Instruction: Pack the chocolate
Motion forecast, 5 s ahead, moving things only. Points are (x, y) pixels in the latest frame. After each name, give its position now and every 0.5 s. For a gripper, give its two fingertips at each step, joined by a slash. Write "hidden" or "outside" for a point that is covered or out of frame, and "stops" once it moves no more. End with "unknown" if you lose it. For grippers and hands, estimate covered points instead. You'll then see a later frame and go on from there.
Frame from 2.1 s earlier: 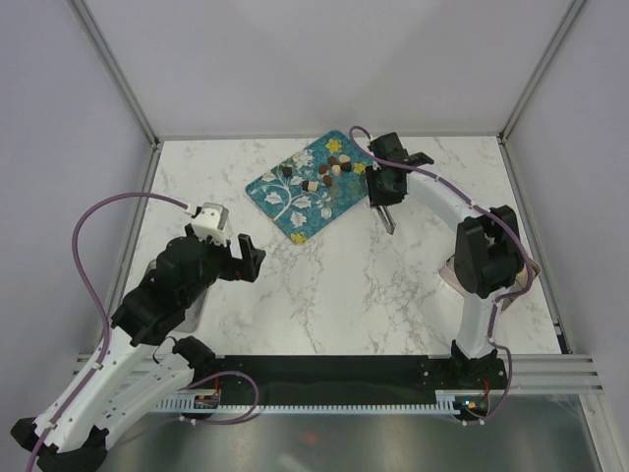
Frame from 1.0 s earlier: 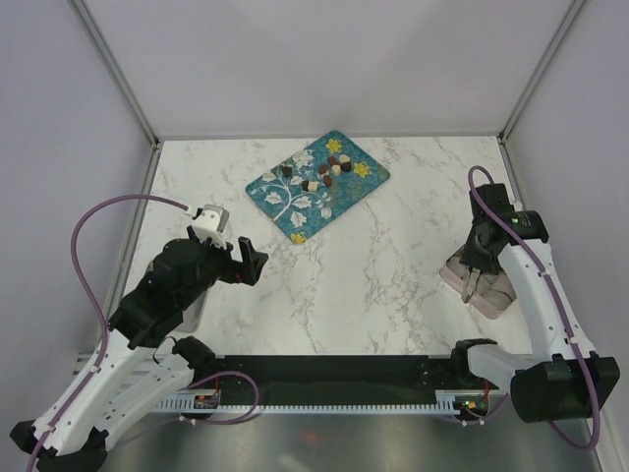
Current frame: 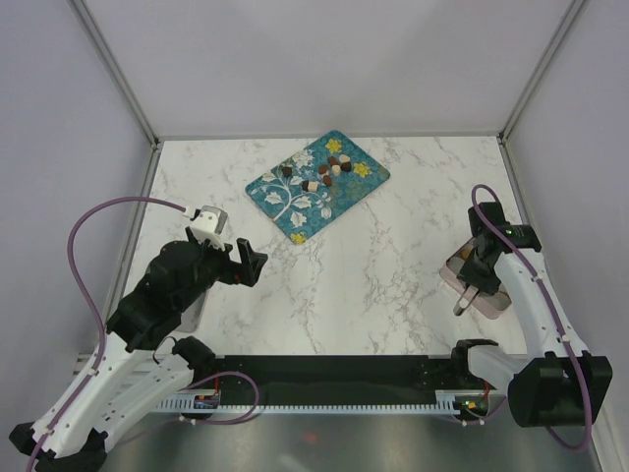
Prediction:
metal tongs: (475, 289) (479, 264) (418, 232) (349, 200) (342, 204) (341, 204) (373, 212) (430, 238) (466, 264) (475, 291) (477, 283)
robot's left gripper: (233, 245)/(266, 254) (233, 245)/(266, 254) (231, 245)/(264, 254) (226, 243)/(260, 251) (227, 244)/(261, 251) (228, 244)/(261, 251) (228, 244)/(262, 252) (237, 247)/(269, 256) (244, 250)/(276, 261) (248, 251)/(279, 263) (249, 252)/(280, 264)
robot's right gripper: (466, 287)/(479, 294) (469, 269)/(483, 277) (411, 216)/(426, 218) (343, 205)/(356, 201) (336, 207)/(348, 204) (335, 204)/(345, 202) (362, 211)/(372, 211) (425, 236)/(435, 240) (465, 255)/(473, 262) (472, 286)/(480, 293) (477, 294)/(485, 301)

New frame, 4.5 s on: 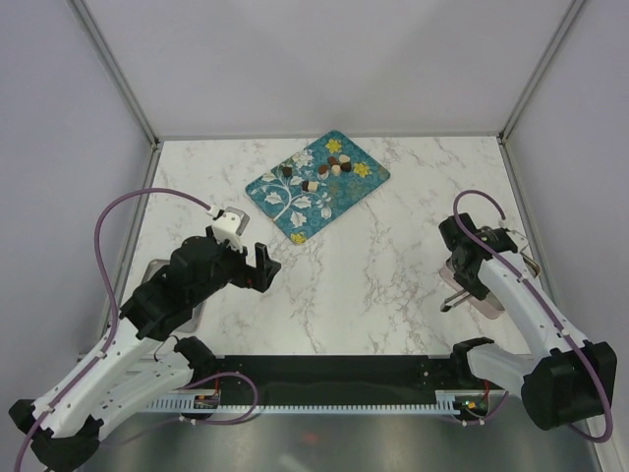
metal tongs: (476, 293) (477, 282) (478, 271) (466, 250) (390, 199) (329, 202) (331, 206) (333, 210) (342, 213) (366, 225) (402, 249)
dark rectangular chocolate: (305, 185) (305, 185) (305, 185) (305, 185) (305, 185) (305, 185) (305, 184) (305, 183) (301, 173) (298, 165) (298, 165)
robot's left gripper: (248, 252)/(279, 263) (249, 252)/(280, 264) (249, 252)/(280, 264) (245, 250)/(277, 262) (232, 246)/(266, 255) stops
robot's right gripper: (472, 288)/(481, 295) (476, 294)/(485, 301) (474, 291)/(485, 302) (469, 240)/(482, 249) (377, 197)/(392, 197) (320, 208)/(335, 202) (325, 209)/(340, 201) (327, 214)/(338, 208) (337, 217)/(346, 213) (355, 221)/(364, 218) (430, 255)/(442, 256)

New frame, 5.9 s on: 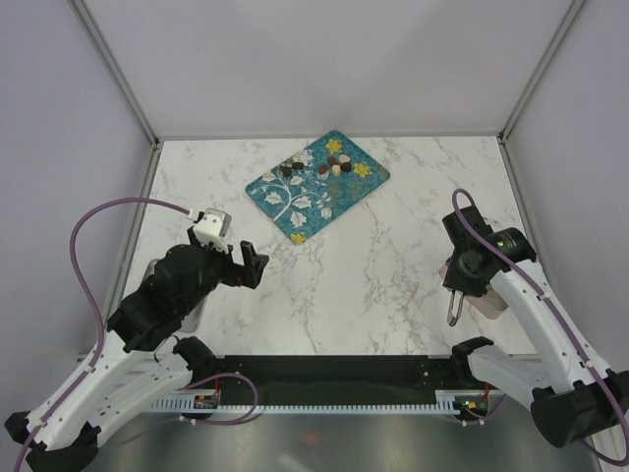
metal tongs: (460, 291) (459, 289) (458, 286) (429, 229) (364, 193) (335, 194) (329, 200) (335, 201) (371, 231) (427, 259) (455, 280)
robot's right gripper: (451, 289)/(463, 293) (447, 291)/(461, 296) (447, 285)/(463, 291) (422, 220)/(438, 223) (343, 190)/(356, 187) (327, 195)/(341, 193) (323, 199)/(335, 198) (331, 200)/(340, 199) (361, 224)/(370, 224) (427, 256)/(438, 259) (448, 274)/(458, 278)

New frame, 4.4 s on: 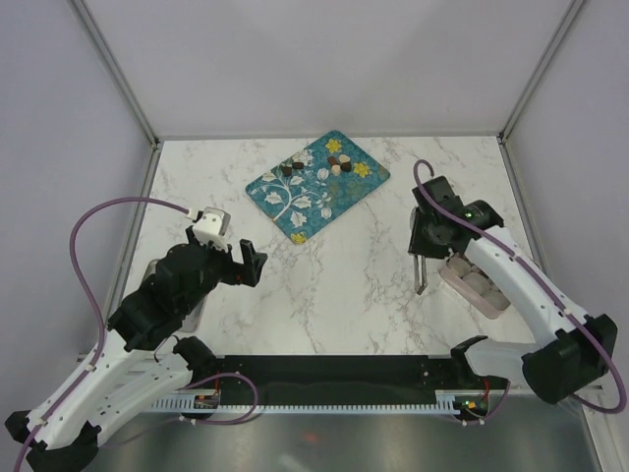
metal tongs: (418, 253) (452, 276) (463, 290) (468, 299) (471, 304) (472, 290) (476, 253) (444, 222) (383, 196) (350, 185) (350, 191)
robot's right gripper: (412, 252)/(422, 254) (444, 273)/(454, 276) (455, 286)/(465, 291) (465, 298)/(474, 304) (463, 300)/(474, 307) (461, 299)/(475, 308) (467, 266)/(481, 274) (417, 191)/(431, 193) (354, 187)/(366, 184) (344, 184)/(357, 181) (344, 195)/(356, 192)

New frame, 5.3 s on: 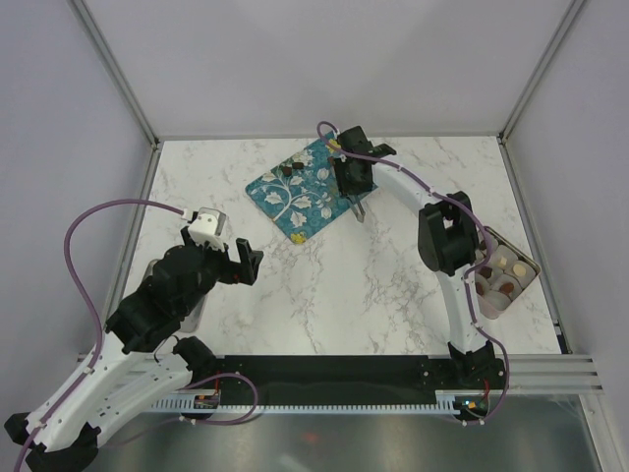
metal tongs: (350, 195) (355, 210) (368, 230) (395, 256) (420, 279) (443, 299) (452, 306) (453, 308) (450, 307) stops
robot's left gripper: (227, 244)/(261, 251) (227, 244)/(261, 251) (228, 244)/(263, 252) (232, 246)/(266, 254) (236, 247)/(269, 256) (242, 249)/(274, 260) (241, 249)/(273, 260) (248, 252)/(279, 263) (254, 275)/(285, 282) (252, 292)/(283, 299) (257, 289)/(288, 297)
robot's right gripper: (343, 196)/(355, 194) (348, 212)/(358, 211) (363, 224)/(373, 224) (392, 262)/(401, 262) (422, 268)/(432, 272) (438, 294)/(447, 300) (449, 298)/(457, 305) (446, 301)/(454, 308) (443, 300)/(448, 309) (447, 297)/(450, 307) (450, 296)/(451, 306)

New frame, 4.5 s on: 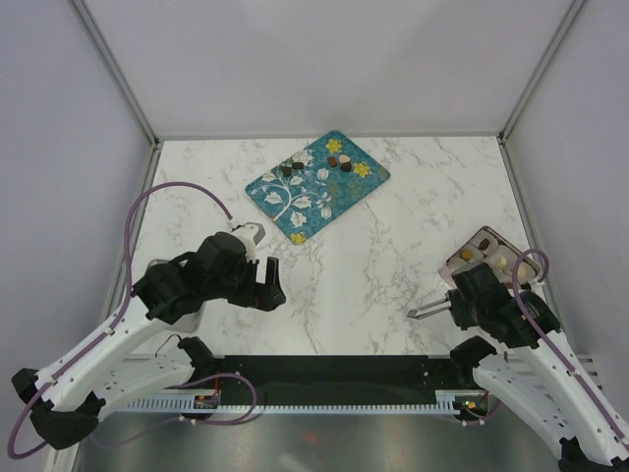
metal tongs: (450, 304) (450, 303) (452, 305) (452, 306) (453, 306) (452, 295) (433, 226) (401, 234) (385, 250) (379, 265) (379, 267)
robot's left gripper: (252, 291)/(284, 298) (257, 289)/(288, 298) (260, 288)/(292, 298) (261, 285)/(293, 298) (260, 283)/(293, 296) (260, 282)/(293, 295) (255, 270)/(289, 282) (258, 213)/(296, 214) (254, 207)/(289, 202) (257, 208)/(292, 202) (253, 205)/(286, 201)
robot's right gripper: (448, 297)/(450, 307) (450, 297)/(451, 307) (452, 300)/(453, 310) (452, 298)/(454, 312) (453, 297)/(455, 313) (457, 295)/(459, 310) (440, 209)/(447, 223) (388, 225)/(402, 227) (378, 266)/(393, 265) (367, 273)/(392, 271) (351, 230)/(384, 228)

